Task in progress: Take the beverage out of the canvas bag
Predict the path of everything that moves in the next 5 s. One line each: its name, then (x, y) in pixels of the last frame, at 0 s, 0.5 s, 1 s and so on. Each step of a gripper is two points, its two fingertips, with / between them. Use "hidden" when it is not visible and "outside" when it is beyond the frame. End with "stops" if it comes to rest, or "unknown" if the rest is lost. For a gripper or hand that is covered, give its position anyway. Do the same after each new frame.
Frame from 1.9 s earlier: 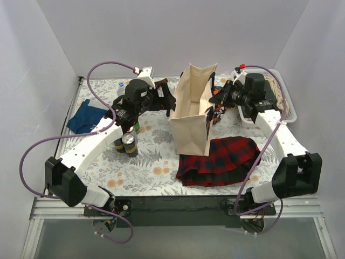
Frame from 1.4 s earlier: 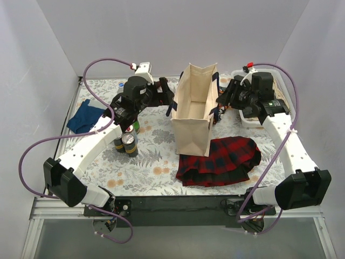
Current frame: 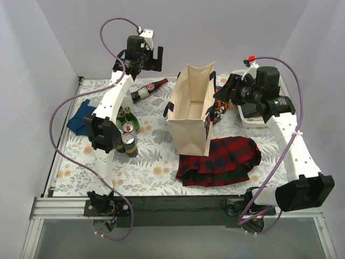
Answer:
robot's left gripper: (145, 61)/(163, 64) (148, 71)/(163, 76) (147, 75)/(162, 81) (146, 82)/(161, 88) (147, 84)/(161, 90) (146, 84)/(160, 89) (147, 85)/(161, 90) (148, 85)/(160, 90) (148, 87)/(162, 92) (150, 90)/(163, 96) (152, 92)/(161, 95)
robot's right gripper: (214, 95)/(224, 97) (213, 98)/(222, 100) (211, 100)/(221, 102) (210, 101)/(219, 103) (209, 102)/(217, 104) (207, 103)/(216, 105) (206, 103)/(215, 106) stops

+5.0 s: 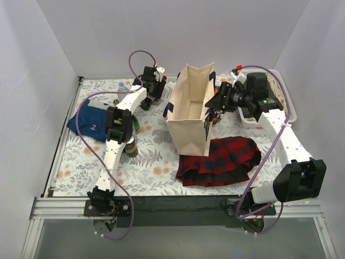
glass cola bottle with red cap: (153, 95) (153, 96) (153, 97) (153, 97) (151, 99) (151, 100) (149, 104) (151, 103) (151, 105) (149, 106) (147, 107)
robot's left gripper: (152, 92)/(161, 95) (152, 92)/(161, 95) (153, 93)/(162, 96) (151, 89)/(160, 91) (150, 94)/(159, 96) (150, 94)/(160, 96) (146, 96)/(156, 97) (147, 95)/(157, 95) (147, 100)/(157, 100) (145, 101)/(155, 101) (142, 102)/(153, 102)
robot's right gripper: (205, 105)/(213, 107) (205, 105)/(213, 107) (205, 105)/(213, 107) (205, 97)/(212, 98) (204, 94)/(211, 94) (204, 96)/(212, 97) (204, 97)/(211, 98) (204, 100)/(211, 100) stops

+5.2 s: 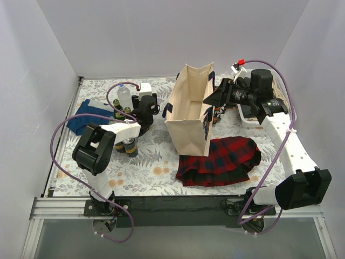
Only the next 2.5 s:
robot's left gripper: (142, 104)/(152, 103) (140, 100)/(153, 98) (141, 92)/(155, 90) (143, 71)/(159, 70) (144, 65)/(162, 64) (134, 63)/(153, 63)
robot's right gripper: (203, 101)/(211, 101) (203, 102)/(211, 102) (203, 102)/(211, 102) (204, 102)/(211, 103) (206, 102)/(214, 102) (215, 100)/(227, 99)

